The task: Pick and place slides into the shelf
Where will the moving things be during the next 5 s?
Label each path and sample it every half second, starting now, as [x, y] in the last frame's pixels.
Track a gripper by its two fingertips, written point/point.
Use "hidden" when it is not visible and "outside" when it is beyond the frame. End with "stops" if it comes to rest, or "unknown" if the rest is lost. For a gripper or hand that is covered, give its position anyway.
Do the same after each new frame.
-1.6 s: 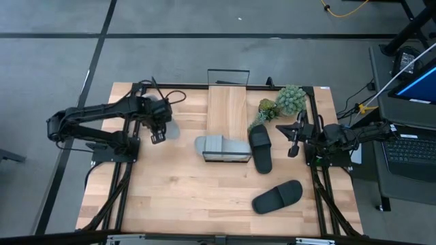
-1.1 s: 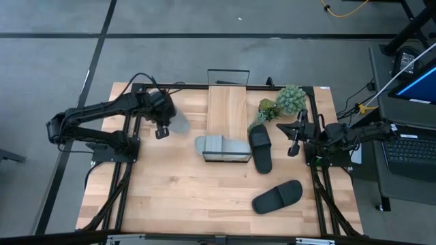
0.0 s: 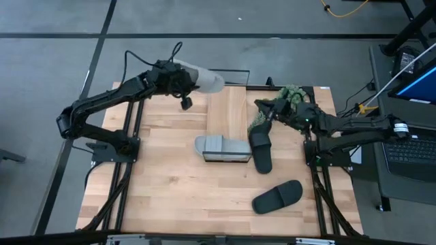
light grey slide sandal: [196, 76] [206, 76] [216, 76] [223, 77] [225, 78] [225, 80] [226, 84] [226, 90] [227, 97] [228, 101] [230, 101]
robot's left gripper: [199, 86]/[199, 86] [215, 79]/[215, 79] [221, 83]/[221, 83] [227, 87]/[227, 87] [230, 91]/[230, 91] [228, 92]/[229, 95] [221, 88]/[222, 92] [206, 89]/[208, 92] [205, 88]/[206, 92] [206, 89]/[207, 93] [207, 93]/[208, 97]
robot's right gripper: [254, 102]/[255, 100] [245, 95]/[248, 90] [243, 91]/[246, 86] [243, 91]/[246, 85] [246, 85]/[247, 84] [247, 85]/[248, 84] [251, 83]/[252, 82] [246, 87]/[247, 86] [246, 91]/[247, 89] [244, 92]/[244, 90] [240, 88]/[240, 86]

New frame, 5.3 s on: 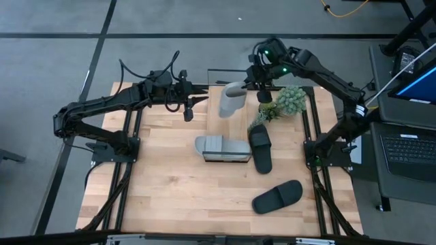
light grey slide sandal: [232, 100] [231, 100] [231, 101] [230, 101] [228, 97] [223, 99] stops
robot's left gripper: [207, 93]/[208, 97] [208, 95]/[209, 99] [208, 96]/[209, 99] [208, 95]/[209, 99] [206, 89]/[207, 92] [210, 79]/[211, 82] [219, 85]/[220, 88] [218, 85]/[219, 89] [217, 86]/[219, 92] stops
robot's right gripper: [242, 87]/[242, 86] [244, 90]/[244, 88] [239, 90]/[238, 89] [237, 87]/[237, 86] [236, 85]/[236, 83] [231, 86]/[231, 85] stops

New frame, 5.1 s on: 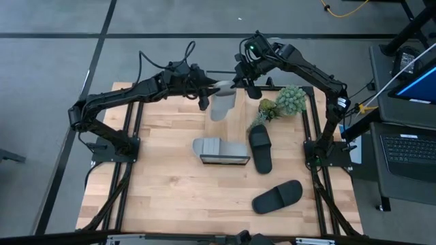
light grey slide sandal: [223, 100] [222, 100] [220, 99] [217, 94] [209, 86] [202, 87] [196, 87] [194, 90] [195, 95] [197, 100] [203, 105]
robot's left gripper: [217, 82]/[219, 89] [220, 82]/[221, 88] [222, 84]/[223, 87] [219, 79]/[220, 80] [210, 70]/[211, 71] [195, 58]/[196, 59] [182, 67]/[183, 68] [179, 80]/[179, 81] [178, 81]/[179, 82] [184, 87]/[185, 88] [189, 91]/[190, 92]
robot's right gripper: [231, 88]/[231, 87] [231, 88]/[230, 87] [230, 89]/[229, 87] [227, 82]/[226, 77] [224, 74]/[224, 69] [228, 72]/[227, 68] [227, 75]/[227, 75] [219, 88]/[219, 88] [233, 98]/[233, 98] [243, 110]/[243, 109] [246, 114]/[246, 114]

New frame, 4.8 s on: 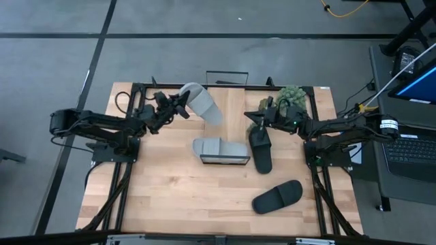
light grey slide sandal: [201, 103] [206, 108] [211, 110] [216, 115] [216, 119] [218, 121] [221, 124] [223, 125] stops
robot's left gripper: [188, 90]/[189, 91] [191, 96]/[192, 96] [196, 99]/[197, 99] [200, 104]/[201, 104] [199, 109]/[200, 109] [201, 112]/[203, 112] [204, 114]/[207, 115] [207, 117]/[210, 118] [205, 116]/[208, 117] [204, 118]/[208, 119] [198, 117]/[202, 118]

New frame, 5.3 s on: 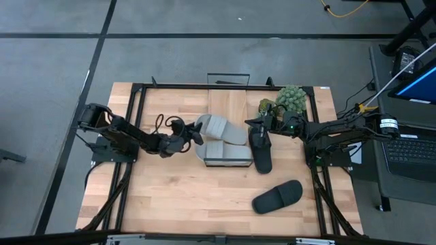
robot's left gripper: [199, 122]/[203, 123] [202, 124]/[206, 126] [203, 130]/[206, 131] [202, 132]/[205, 133] [200, 131]/[203, 133] [200, 134]/[203, 135] [200, 133]/[204, 134] [200, 132]/[204, 134] [199, 132]/[204, 134] [197, 130]/[204, 133] [196, 121]/[203, 127]

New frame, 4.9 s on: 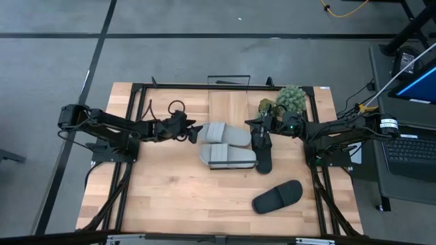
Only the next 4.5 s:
robot's left gripper: [196, 122]/[203, 127] [196, 121]/[203, 127] [196, 121]/[203, 127] [196, 121]/[203, 127] [196, 121]/[203, 127] [201, 121]/[205, 128] [198, 109]/[202, 118] [201, 114]/[205, 123] [200, 108]/[204, 117] [200, 108]/[204, 117]
robot's right gripper: [245, 122]/[245, 122] [245, 124]/[245, 123] [245, 123]/[245, 123] [245, 122]/[245, 122] [250, 110]/[250, 109] [252, 105]/[252, 105] stops

